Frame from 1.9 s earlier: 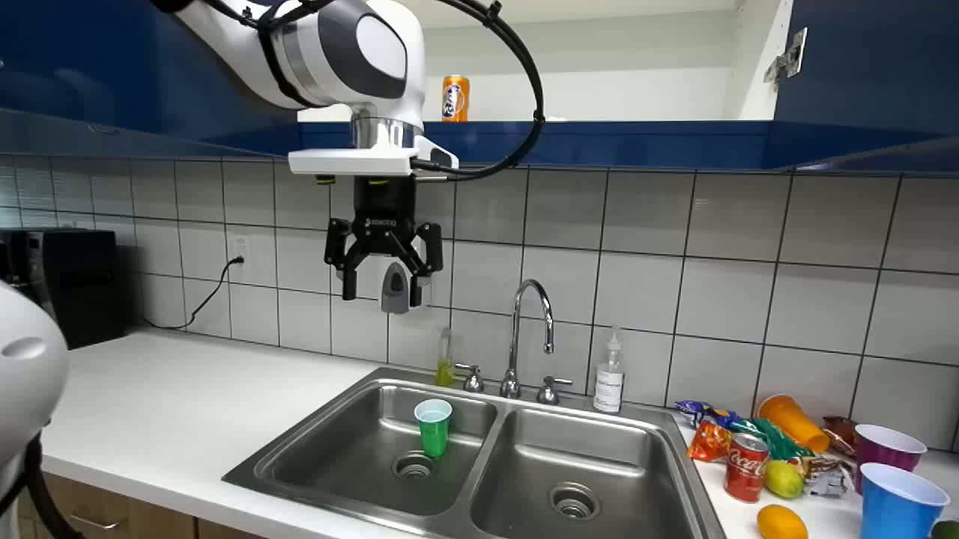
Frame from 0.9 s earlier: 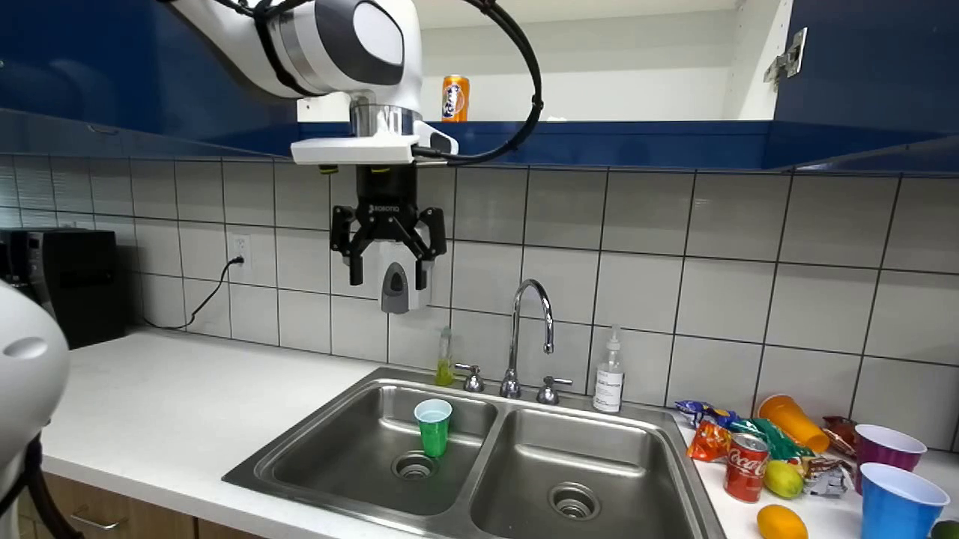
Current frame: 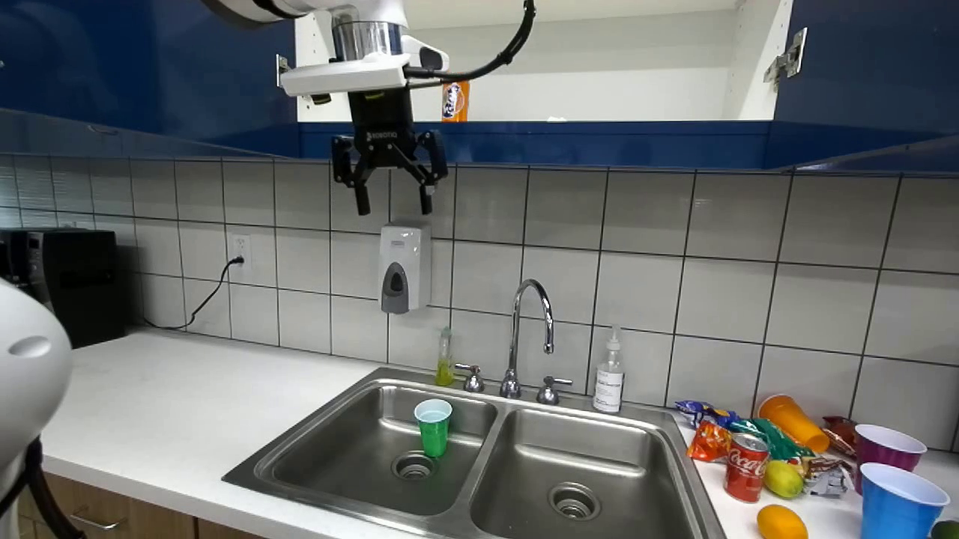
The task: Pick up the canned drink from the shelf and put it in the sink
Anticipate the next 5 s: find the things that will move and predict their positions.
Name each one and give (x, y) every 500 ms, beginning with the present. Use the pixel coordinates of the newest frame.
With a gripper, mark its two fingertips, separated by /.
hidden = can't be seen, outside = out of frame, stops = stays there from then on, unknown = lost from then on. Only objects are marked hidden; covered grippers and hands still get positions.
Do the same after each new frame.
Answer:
gripper: (428, 212)/(369, 214) (434, 167)/(376, 172) (440, 126)/(384, 134) (447, 92)/(392, 103) (454, 77)/(403, 88) (466, 76)/(418, 87) (477, 91)/(432, 101) (476, 99)/(434, 108) stops

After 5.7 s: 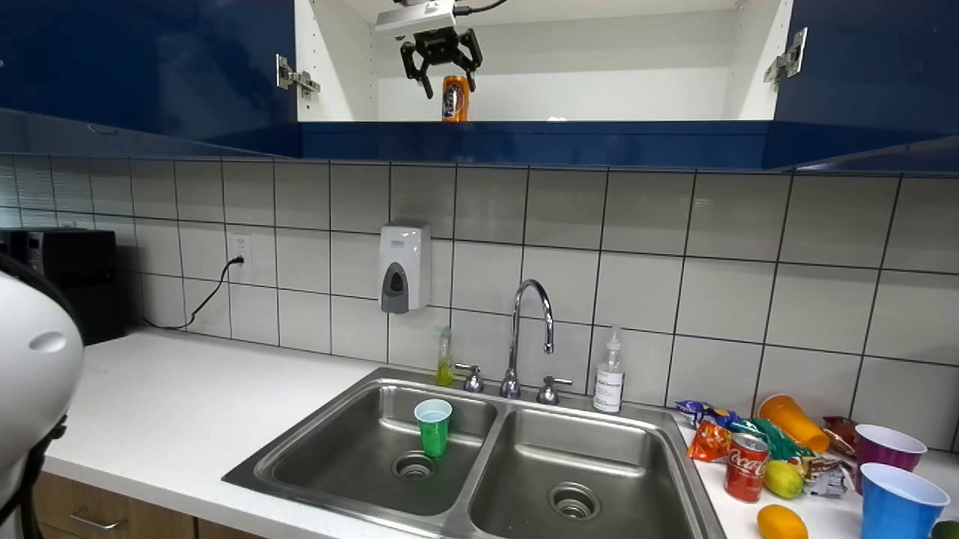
orange Fanta can: (456, 100) (456, 100) (456, 100) (456, 100) (457, 101) (458, 102) (458, 100) (458, 94) (458, 88) (454, 81) (445, 76)
gripper: (472, 89)/(433, 97) (473, 96)/(434, 104) (475, 101)/(436, 108) (474, 107)/(443, 113) (473, 110)/(448, 115) (473, 111)/(448, 115) (475, 107)/(450, 112) (475, 99)/(450, 103) (475, 92)/(450, 96) (472, 87)/(446, 91) (466, 79)/(438, 84)

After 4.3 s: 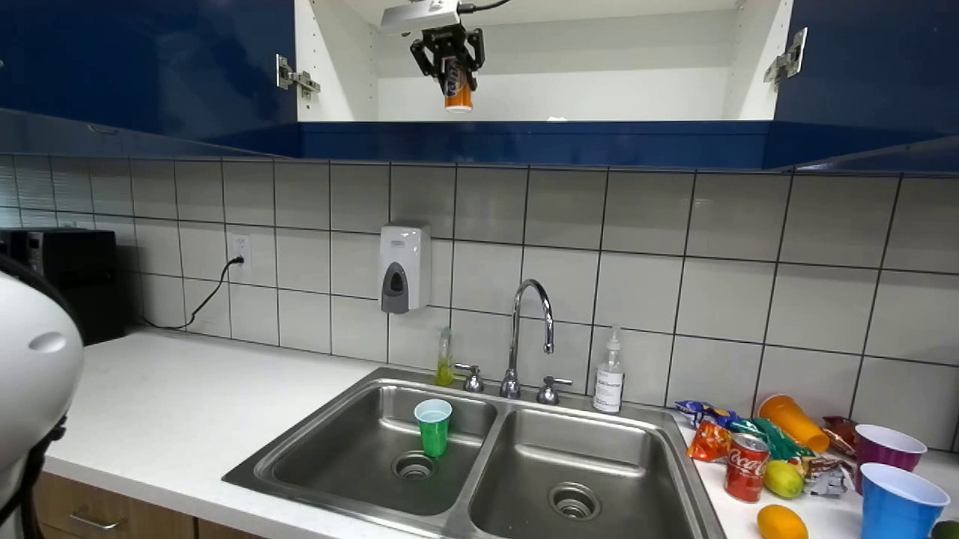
orange Fanta can: (457, 84) (450, 78) (440, 75) (427, 73) (410, 74) (396, 80) (387, 91) (384, 99) (384, 104) (386, 116) (387, 132)
gripper: (474, 88)/(448, 93) (469, 82)/(442, 86) (461, 79)/(432, 84) (447, 78)/(418, 82) (432, 79)/(401, 83) (420, 86)/(387, 90) (410, 99)/(376, 103) (408, 108)/(374, 111) (408, 108)/(374, 111) (409, 119)/(375, 121) (412, 141)/(379, 143)

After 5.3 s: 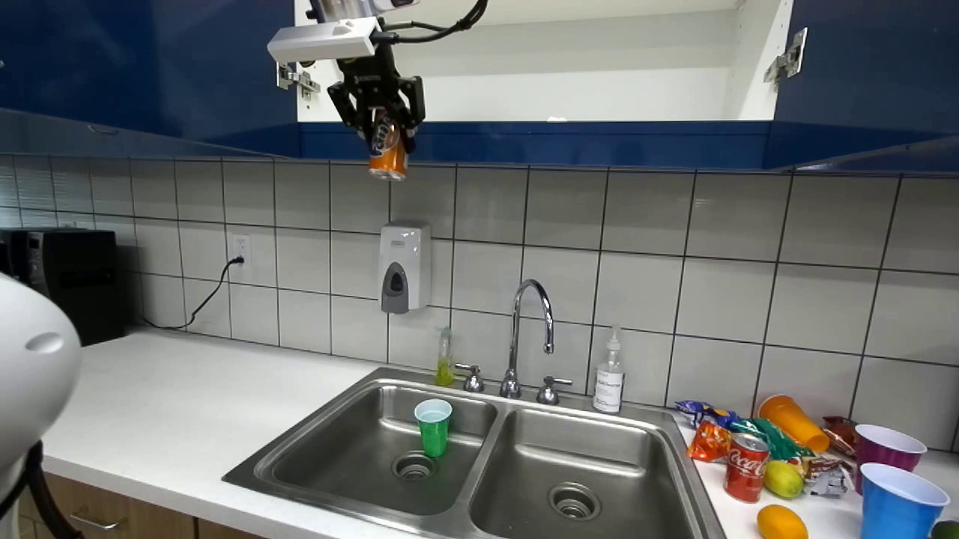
orange Fanta can: (388, 144) (385, 159) (383, 187) (381, 218) (380, 255) (382, 288) (383, 313) (382, 334) (381, 352) stops
gripper: (411, 151)/(378, 153) (409, 166)/(376, 168) (406, 193)/(374, 194) (402, 223)/(370, 224) (400, 259)/(368, 259) (401, 292)/(369, 292) (402, 316)/(371, 316) (401, 339)/(371, 339) (397, 352)/(368, 352) stops

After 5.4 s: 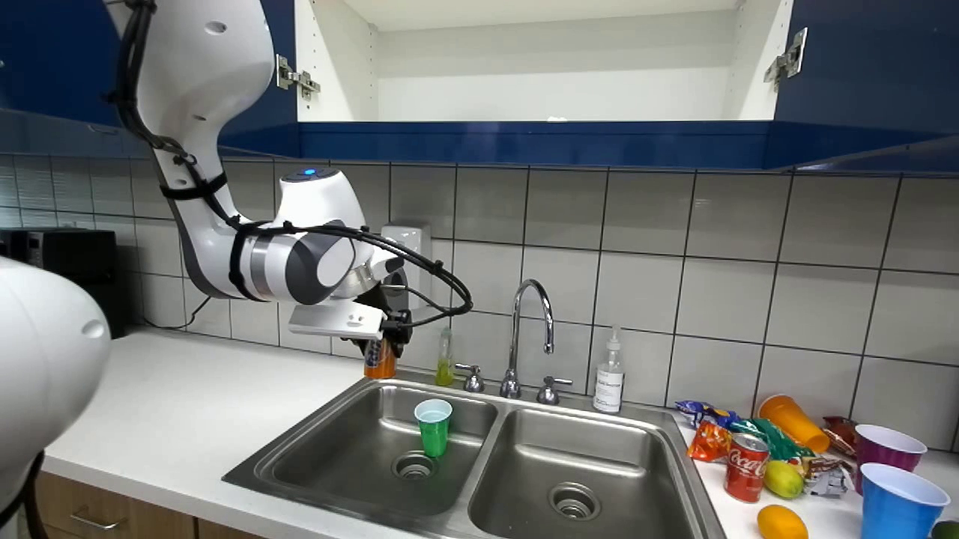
orange Fanta can: (381, 352) (380, 358) (379, 367) (381, 375) (384, 383) (387, 392) (386, 410) (386, 428) (385, 446) (386, 455) (389, 457)
gripper: (398, 352)/(368, 352) (398, 357)/(368, 357) (396, 365)/(367, 365) (391, 379)/(361, 379) (400, 377)/(371, 377) (404, 390)/(375, 389) (407, 409)/(379, 406) (404, 428)/(377, 424) (403, 446)/(376, 441) (401, 457)/(375, 453) (407, 453)/(381, 449)

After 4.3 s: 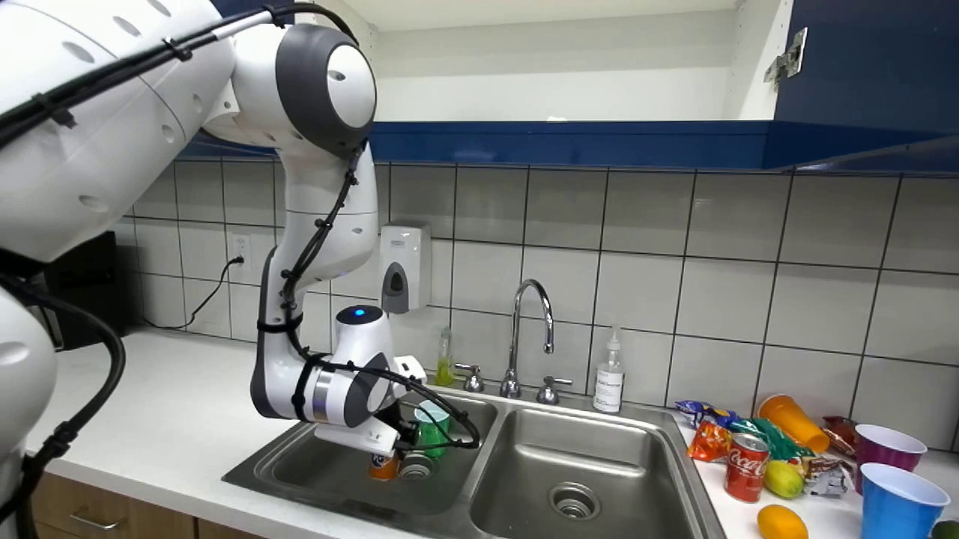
orange Fanta can: (385, 455) (388, 455) (391, 460) (392, 464) (393, 469) stops
gripper: (401, 455)/(374, 450) (405, 454)/(379, 450) (407, 459)/(381, 455) (405, 465)/(380, 462) (408, 468)/(383, 465) (409, 470)/(384, 468) (415, 469)/(378, 465) (414, 466)/(377, 462) (413, 450)/(376, 447) (418, 443)/(381, 439) (414, 430)/(376, 427)

